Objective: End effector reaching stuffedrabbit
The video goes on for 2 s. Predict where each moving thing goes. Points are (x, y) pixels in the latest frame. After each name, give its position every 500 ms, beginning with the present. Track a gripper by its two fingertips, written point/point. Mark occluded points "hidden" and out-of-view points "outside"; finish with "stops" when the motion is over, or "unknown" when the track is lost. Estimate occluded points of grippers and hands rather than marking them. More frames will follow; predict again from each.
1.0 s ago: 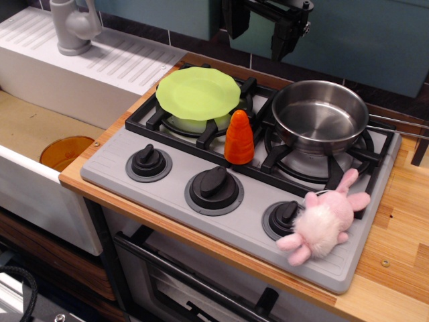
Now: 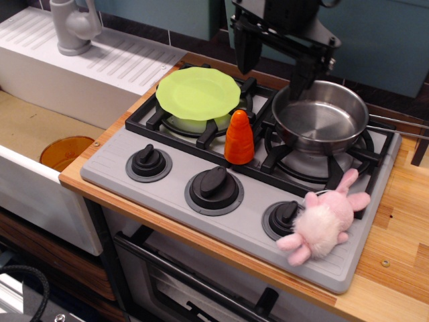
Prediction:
black robot gripper: (245, 73)/(294, 100) (261, 106)/(317, 137) (284, 144)/(347, 178) (293, 175)/(353, 210) (291, 201)/(348, 235)

